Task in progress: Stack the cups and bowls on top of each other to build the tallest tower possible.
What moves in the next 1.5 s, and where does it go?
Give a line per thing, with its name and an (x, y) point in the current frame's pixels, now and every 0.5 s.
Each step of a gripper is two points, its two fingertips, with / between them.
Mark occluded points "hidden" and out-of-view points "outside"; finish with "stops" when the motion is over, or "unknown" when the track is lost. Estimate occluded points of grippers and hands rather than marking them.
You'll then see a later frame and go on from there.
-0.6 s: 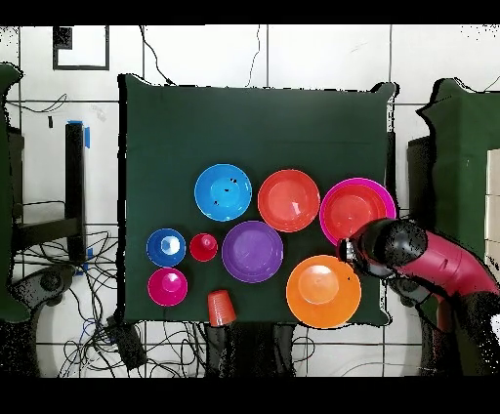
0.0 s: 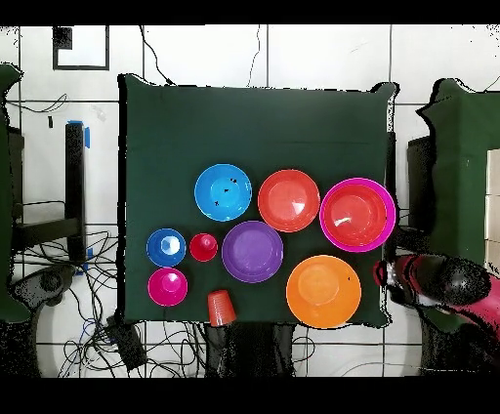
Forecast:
gripper: (377, 272)/(392, 272) (395, 290)/(410, 291) (390, 291)/(405, 290) (369, 293)/(383, 292)

